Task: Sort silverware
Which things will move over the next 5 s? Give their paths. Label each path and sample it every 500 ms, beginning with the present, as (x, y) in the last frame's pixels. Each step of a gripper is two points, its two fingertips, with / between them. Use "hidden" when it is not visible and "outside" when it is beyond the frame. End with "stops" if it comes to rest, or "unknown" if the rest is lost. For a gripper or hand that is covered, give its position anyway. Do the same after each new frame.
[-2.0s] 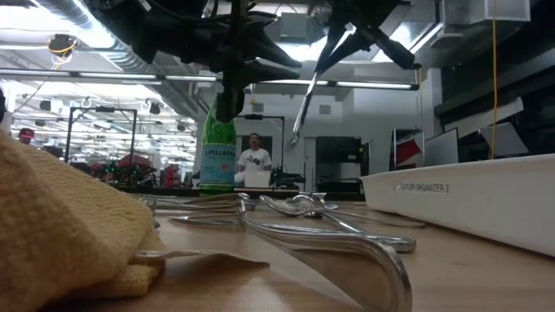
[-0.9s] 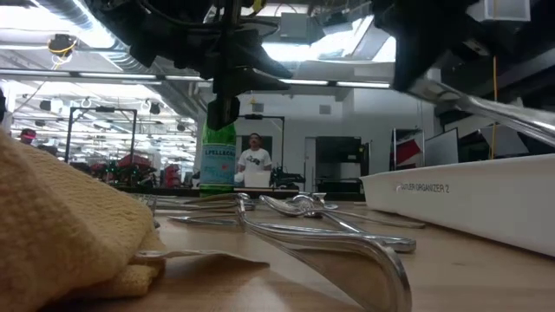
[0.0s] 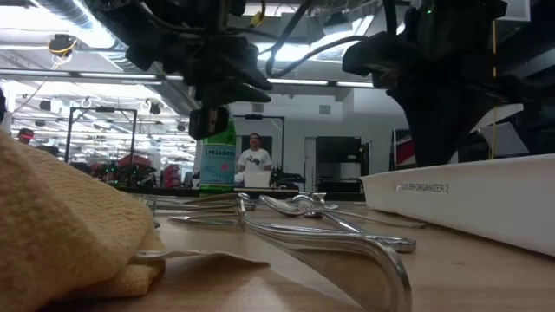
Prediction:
silver spoon: hidden hidden hidden hidden hidden hidden hidden hidden hidden (154, 157) (190, 118)
robot's left gripper: (267, 98)/(269, 91) (269, 101)/(271, 94) (247, 139)/(249, 134) (200, 172)/(201, 169) (139, 170)/(138, 169) (131, 184)/(124, 186) (128, 195)/(121, 198) (120, 203)/(116, 205) (122, 201)/(121, 201) (164, 153)/(164, 153) (200, 113)/(199, 113)
robot's right gripper: (422, 169)/(431, 170) (415, 160)/(427, 162) (399, 142)/(409, 145) (366, 116)/(374, 120) (344, 108)/(351, 112) (342, 108)/(349, 112) (342, 108)/(349, 112) (341, 107)/(348, 112) (341, 107)/(348, 111) (331, 92)/(338, 98) (284, 43)/(290, 51)

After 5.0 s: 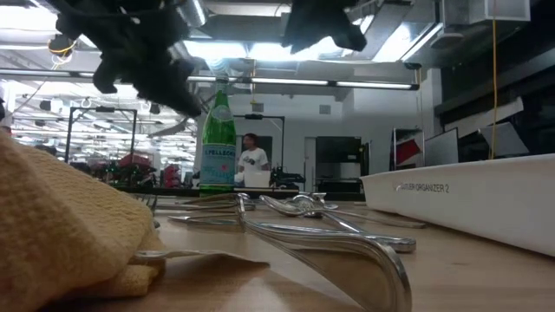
silver spoon: (190, 118) (209, 87) (224, 62) (224, 57) (224, 53) (225, 51) (229, 51) (238, 52) (244, 56) (264, 74) (361, 76)
robot's left gripper: (200, 113)/(199, 113) (217, 78)/(216, 79) (229, 69)/(228, 70) (233, 68)/(233, 69) (229, 57)/(228, 58) (229, 56)/(229, 57) (230, 59)/(229, 59) (232, 64)/(232, 65) (232, 62)/(231, 63) (239, 45)/(237, 50) (234, 50)/(236, 53)
robot's right gripper: (284, 43)/(290, 51) (253, 20)/(258, 30) (237, 23)/(241, 34) (236, 35)/(241, 45) (236, 39)/(241, 49) (236, 35)/(241, 46) (236, 30)/(241, 42) (237, 31)/(242, 42) (246, 46)/(246, 47) (261, 66)/(261, 66) (374, 69)/(375, 70)

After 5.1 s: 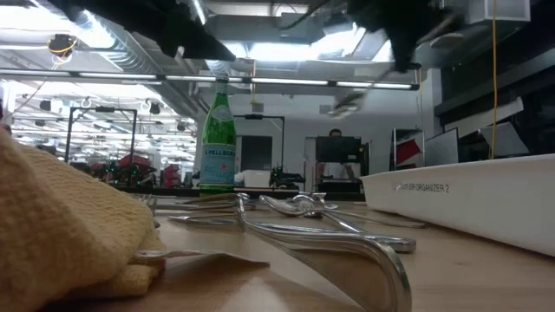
silver spoon: (384, 76) (481, 92) hidden hidden hidden hidden hidden hidden hidden hidden hidden
robot's left gripper: (234, 55)/(235, 58) (228, 77)/(232, 78) (211, 107)/(216, 107) (165, 147)/(171, 148) (139, 161)/(146, 162) (129, 187)/(134, 189) (132, 191)/(137, 193) (129, 193)/(133, 197) (126, 197)/(126, 197) (118, 195)/(118, 195) (136, 175)/(136, 175)
robot's right gripper: (406, 67)/(407, 67) (534, 70)/(535, 70) outside outside outside outside (527, 98)/outside outside/(458, 2) outside outside outside

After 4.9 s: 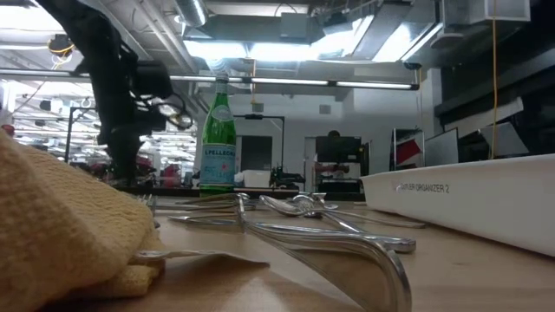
silver fork: (122, 183) (151, 155) (215, 72) (219, 61) (219, 57) (221, 57) (225, 57) (227, 62) (229, 69) (277, 90) hidden
robot's left gripper: (132, 180)/(132, 180) (153, 155)/(153, 155) (217, 78)/(216, 77) (226, 56)/(226, 56) (218, 69)/(218, 69) (219, 68)/(219, 68) (225, 67)/(224, 67) (224, 67)/(224, 67) (226, 65)/(224, 67) (233, 48)/(232, 49) (228, 62)/(227, 62)
robot's right gripper: outside outside outside outside/(287, 9) (247, 6)/(254, 24) (243, 9)/(251, 26) (241, 5)/(249, 23) (243, 25)/(244, 28) (250, 45)/(250, 46) (302, 61)/(302, 61) (426, 15)/(426, 15)

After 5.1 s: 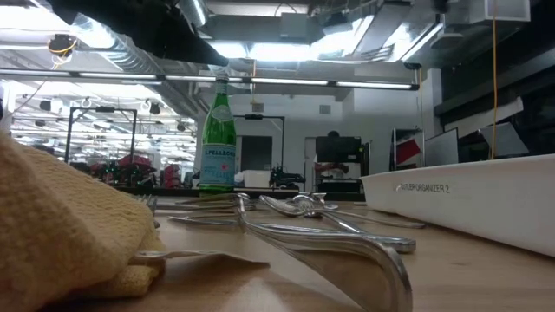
robot's left gripper: (228, 62)/(227, 62) (228, 62)/(228, 61) (225, 69)/(225, 67) (222, 74)/(222, 72) (220, 77)/(221, 72) (183, 113)/(180, 106) (138, 164)/(132, 155) (137, 200)/(130, 193) (140, 189)/(134, 182) (147, 200)/(142, 195) (142, 212)/(136, 207)
robot's right gripper: (447, 7)/(447, 7) outside outside outside outside outside outside outside outside outside outside

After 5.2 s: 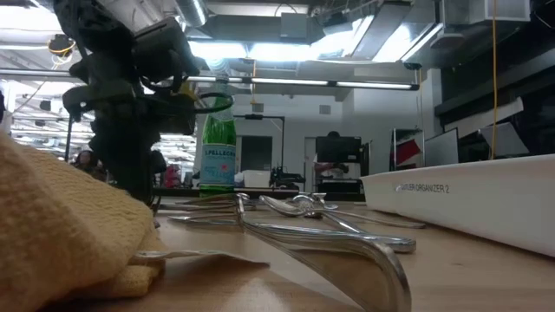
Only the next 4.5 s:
silver fork: (141, 213) (210, 167) (279, 120) (366, 17) (480, 29) (534, 64) hidden (552, 112) hidden hidden
silver fork with ridged handle: (301, 245) (328, 247) (356, 248) stops
robot's left gripper: (142, 211)/(139, 209) (179, 180)/(178, 180) (255, 100)/(255, 100) (311, 25)/(311, 25) (393, 31)/(393, 31) (476, 49)/(476, 49) outside (545, 116)/(546, 117) (526, 127)/(536, 131) (489, 94)/(499, 90)
robot's right gripper: outside outside outside (472, 52)/(487, 66) (453, 45)/(468, 57) (452, 26)/(465, 38) (452, 24)/(465, 36) (452, 24)/(465, 36) (452, 24)/(465, 36) (459, 43)/(471, 53)

